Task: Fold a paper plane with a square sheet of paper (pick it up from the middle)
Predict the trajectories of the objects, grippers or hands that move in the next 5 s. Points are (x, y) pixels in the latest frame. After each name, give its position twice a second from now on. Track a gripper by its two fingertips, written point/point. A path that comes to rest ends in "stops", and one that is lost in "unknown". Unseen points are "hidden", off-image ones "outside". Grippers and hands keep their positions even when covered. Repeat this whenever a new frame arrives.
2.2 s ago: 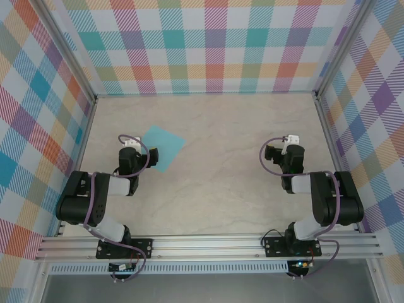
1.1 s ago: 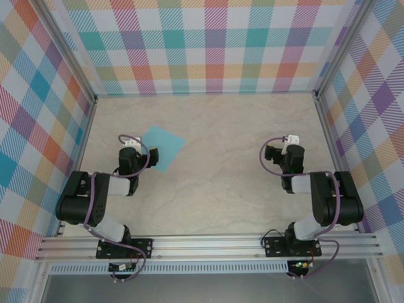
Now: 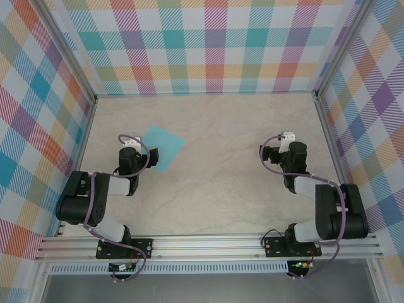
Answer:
light blue paper sheet: (158, 148) (158, 148) (158, 148) (158, 148) (166, 149) (183, 154) (188, 162) (188, 162) (190, 163) (200, 168) (210, 173)
robot's left gripper: (132, 150)/(153, 149) (131, 150)/(152, 148) (121, 140)/(141, 131) (152, 143)/(170, 135) (166, 142)/(184, 136) (195, 156)/(213, 156) (180, 150)/(200, 148) (138, 161)/(161, 154) (128, 171)/(152, 165) stops
robot's right gripper: (264, 145)/(285, 144) (264, 142)/(283, 146) (246, 151)/(260, 158) (235, 161)/(250, 167) (235, 164)/(250, 170) (240, 169)/(257, 176) (233, 172)/(248, 179) (194, 165)/(209, 167) (185, 172)/(200, 172) (199, 181)/(213, 180) (209, 185)/(224, 183)

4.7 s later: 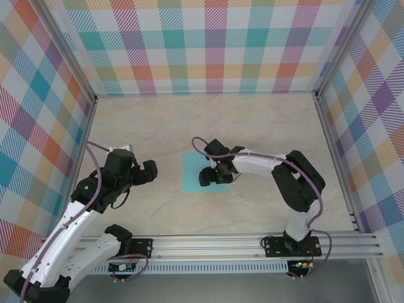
light blue paper sheet: (205, 171) (214, 175) stops
robot's left gripper: (127, 171)/(151, 166) (129, 173)/(153, 168) (138, 170)/(161, 165) (150, 168)/(171, 163) (149, 172)/(170, 166) (148, 172)/(169, 165) (150, 174)/(170, 166) (153, 173)/(173, 166) stops
robot's right gripper: (204, 183)/(218, 181) (214, 187)/(229, 184) (206, 171)/(225, 169) (203, 172)/(224, 170) (201, 173)/(222, 172) (202, 173)/(222, 172) (202, 173)/(223, 171) (203, 174)/(224, 172) stops

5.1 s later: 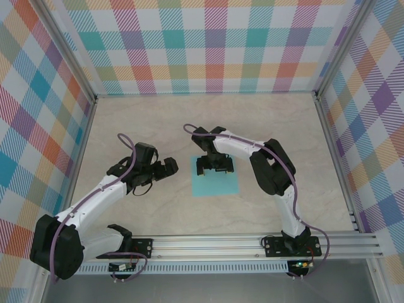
light blue paper sheet: (214, 175) (214, 175) (214, 175) (214, 175) (214, 175) (210, 173) (213, 174) (220, 177) (223, 179) stops
robot's left gripper: (154, 175)/(174, 167) (154, 175)/(174, 167) (155, 176)/(174, 167) (155, 176)/(174, 168) (155, 176)/(174, 168) (155, 177)/(174, 169) (166, 176)/(185, 168) (176, 176)/(195, 170) (182, 173)/(200, 167) stops
robot's right gripper: (204, 174)/(225, 172) (203, 174)/(224, 173) (205, 174)/(224, 173) (208, 174)/(221, 173) (210, 170)/(216, 170) (201, 162)/(207, 165) (213, 173)/(224, 177) (224, 175)/(238, 178) (228, 177)/(242, 180) stops

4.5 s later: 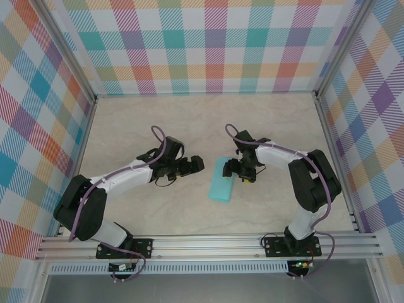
robot's left gripper: (183, 173)/(202, 167) (185, 173)/(203, 167) (190, 172)/(202, 168) (202, 171)/(203, 171) (213, 173)/(213, 173) (218, 176)/(218, 176) stops
robot's right gripper: (226, 177)/(242, 180) (226, 177)/(242, 181) (226, 178)/(243, 181) (227, 178)/(243, 181) (227, 178)/(243, 181) (227, 178)/(244, 181) (226, 177)/(243, 180) (228, 166)/(241, 169) (225, 177)/(226, 178) (226, 181)/(227, 181) (228, 185)/(230, 186)

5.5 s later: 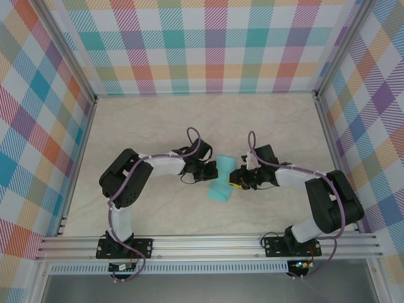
robot's right gripper: (227, 182)/(230, 184) (227, 189)/(229, 191) (225, 189)/(228, 191) (226, 196)/(228, 197) (226, 198)/(228, 199) (226, 200)/(228, 201) (227, 202)/(229, 203) (226, 178)/(229, 179) (228, 184)/(230, 185) (229, 176)/(231, 177) (229, 175)/(231, 176)

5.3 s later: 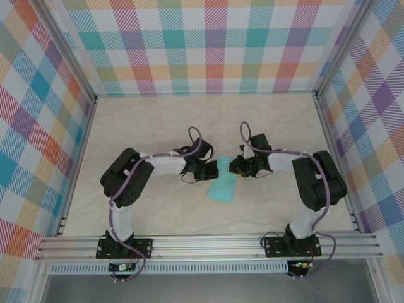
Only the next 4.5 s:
robot's right gripper: (229, 171)/(231, 172) (229, 168)/(232, 170) (231, 166)/(233, 167) (231, 160)/(233, 161) (232, 161)/(235, 162) (234, 160)/(236, 161) (235, 155)/(238, 157) (232, 170)/(235, 173) (231, 174)/(235, 176) (226, 183)/(230, 185)

